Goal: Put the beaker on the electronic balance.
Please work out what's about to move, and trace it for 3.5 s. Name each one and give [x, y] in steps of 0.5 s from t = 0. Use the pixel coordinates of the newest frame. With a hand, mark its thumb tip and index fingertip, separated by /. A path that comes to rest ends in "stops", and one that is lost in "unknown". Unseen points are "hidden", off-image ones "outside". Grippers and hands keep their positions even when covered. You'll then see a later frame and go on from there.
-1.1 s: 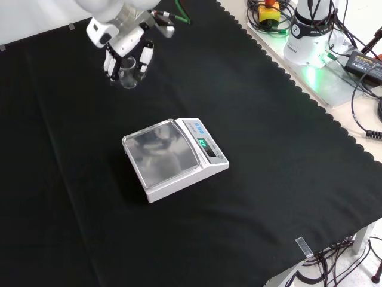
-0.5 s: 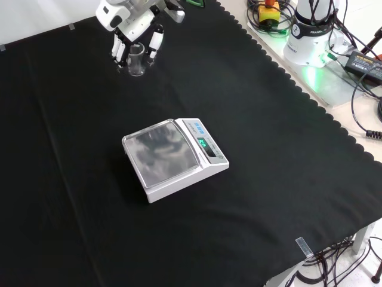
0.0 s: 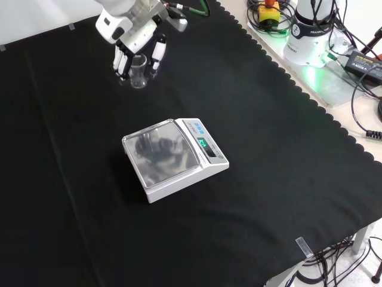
clear glass beaker: [138, 71] [139, 100] [149, 131] [160, 141] [159, 139] [159, 137] stops
white five-fingered robot hand: [151, 75]/[125, 83] [152, 103]/[126, 113] [162, 133]/[137, 145] [173, 144]/[149, 158] [176, 143]/[147, 157] [179, 142]/[145, 156] [182, 132]/[141, 145] [184, 122]/[137, 135]

